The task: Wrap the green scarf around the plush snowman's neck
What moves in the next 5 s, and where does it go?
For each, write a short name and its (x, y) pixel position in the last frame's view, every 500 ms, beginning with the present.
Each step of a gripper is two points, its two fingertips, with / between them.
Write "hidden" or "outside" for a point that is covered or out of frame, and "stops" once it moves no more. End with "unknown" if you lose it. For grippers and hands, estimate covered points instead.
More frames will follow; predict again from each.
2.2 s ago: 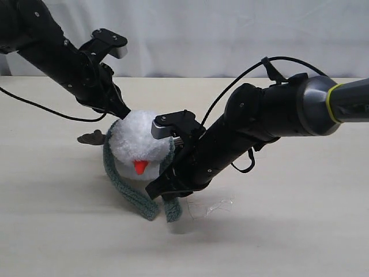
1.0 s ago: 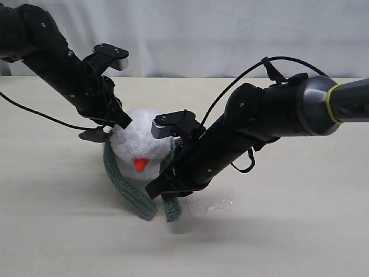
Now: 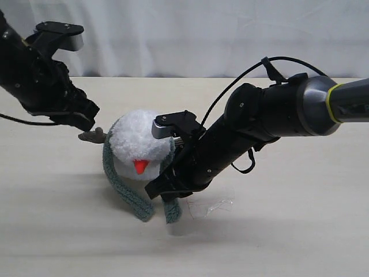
green scarf: (141, 170) (141, 170) (144, 171) (144, 168) (145, 166) (149, 164) stops
robot's left gripper: (82, 119)/(97, 125) (97, 166)/(111, 172) (134, 187)/(144, 196) (144, 188)/(152, 199) (123, 202)/(132, 213) (111, 195)/(123, 203) (134, 209)/(134, 210) (141, 204)/(141, 204) (154, 200)/(154, 200) (152, 206)/(152, 206) (142, 211)/(142, 211)
robot's right gripper: (162, 197)/(164, 196) (162, 197)/(164, 196) (161, 197)/(163, 196) (145, 200)/(167, 191) (146, 211)/(177, 196) (165, 193)/(196, 176) (195, 178)/(197, 177) (182, 183)/(184, 182) (154, 197)/(156, 196) (185, 168)/(187, 167) (195, 182)/(196, 181)

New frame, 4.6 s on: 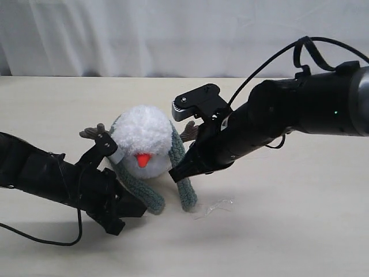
robot's left gripper: (149, 210)/(149, 210) (142, 211)/(142, 211) (141, 210)/(141, 210) (141, 210)/(141, 210) (152, 205)/(152, 205) (131, 194)/(131, 194) (84, 127)/(84, 127) (1, 74)/(1, 74) (5, 79)/(5, 79) (5, 79)/(5, 79) outside
robot's right gripper: (189, 165)/(191, 164) (194, 182)/(196, 180) (180, 188)/(182, 187) (161, 201)/(162, 200) (157, 201)/(159, 200) (173, 201)/(175, 200) (205, 128)/(207, 127) (267, 39)/(270, 38) (321, 5)/(324, 4) (327, 2)/(330, 1) (327, 2)/(330, 1)

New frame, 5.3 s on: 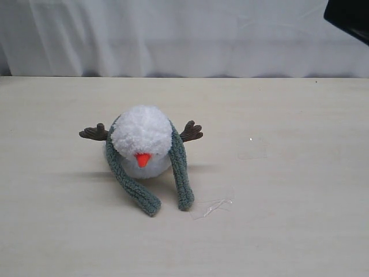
robot's right gripper: (327, 2)/(330, 1) (327, 2)/(330, 1) (327, 2)/(330, 1) (326, 3)/(329, 2) (327, 3)/(330, 2) (327, 3)/(330, 2) (327, 3)/(330, 2) (327, 3)/(330, 2) (327, 3)/(330, 2) outside outside

